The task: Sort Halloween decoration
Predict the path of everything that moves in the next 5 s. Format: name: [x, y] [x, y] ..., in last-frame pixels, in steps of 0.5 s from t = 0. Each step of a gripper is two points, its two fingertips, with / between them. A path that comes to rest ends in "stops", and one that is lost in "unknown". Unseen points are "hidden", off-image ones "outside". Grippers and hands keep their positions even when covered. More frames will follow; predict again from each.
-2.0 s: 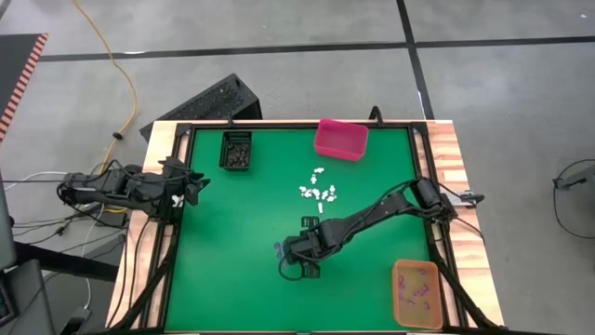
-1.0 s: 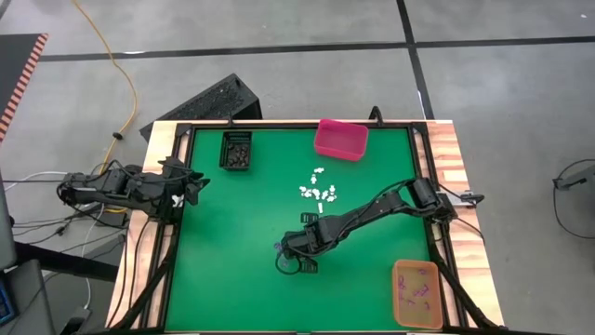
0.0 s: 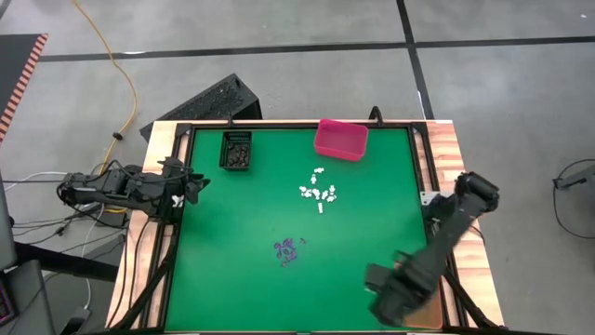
robot's right gripper: [391, 292]/[391, 292] [425, 300]/[425, 300] [422, 304]/[422, 304] [417, 288]/[421, 286] [407, 289]/[413, 282] [362, 263]/[367, 258] [319, 233]/[322, 226] [306, 249]/[310, 241] [304, 245]/[308, 238] [303, 241]/[307, 235] [302, 241]/[306, 233]

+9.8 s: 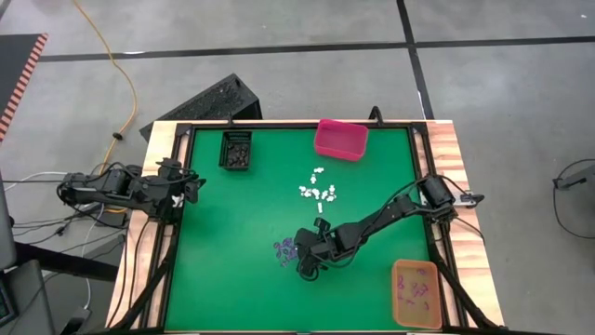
robot's right gripper: [301, 245]/[301, 244] [305, 238]/[305, 238] [297, 244]/[299, 239] [292, 253]/[296, 243] [291, 259]/[293, 249] [291, 262]/[292, 252] [294, 261]/[294, 255] [295, 259]/[295, 259] [306, 262]/[306, 262] [368, 278]/[368, 278] [427, 298]/[427, 297]

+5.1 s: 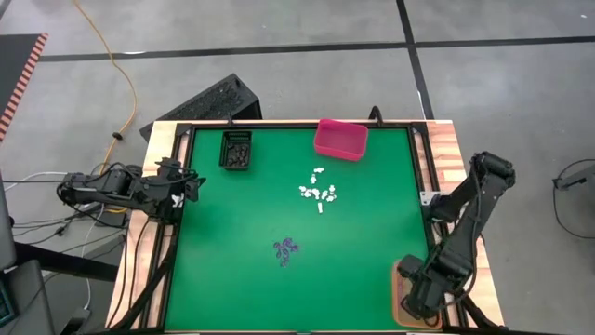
robot's right gripper: [428, 300]/[429, 298] [419, 303]/[423, 297] [382, 296]/[384, 290] [317, 259]/[318, 252] [295, 254]/[299, 244] [296, 249]/[300, 240] [295, 248]/[299, 240] [297, 248]/[301, 240] [297, 247]/[301, 241] [300, 247]/[304, 241] [290, 250]/[294, 243]

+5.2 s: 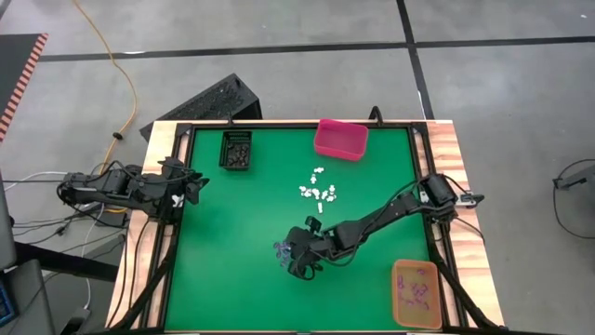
robot's right gripper: [287, 250]/[290, 242] [286, 252]/[290, 245] [288, 245]/[292, 238] [291, 252]/[295, 245] [291, 252]/[293, 245] [293, 249]/[294, 248] [298, 256]/[298, 255] [349, 276]/[349, 276] [409, 284]/[409, 284] [412, 283]/[417, 279] [366, 276]/[370, 269]

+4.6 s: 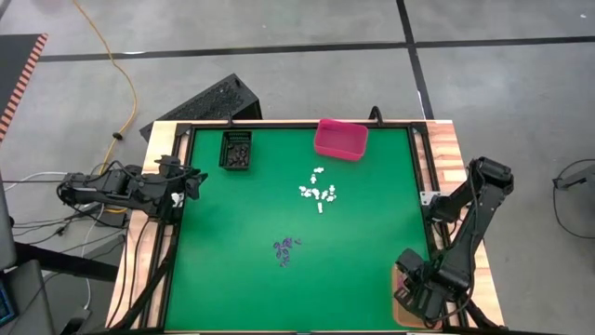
robot's right gripper: [412, 284]/[417, 278] [351, 266]/[355, 259] [303, 249]/[305, 240] [294, 246]/[296, 238] [295, 244]/[297, 236] [298, 245]/[299, 242] [300, 247]/[300, 247] [318, 257]/[319, 257] [388, 283]/[388, 283] [418, 290]/[418, 290] [421, 292]/[426, 287]

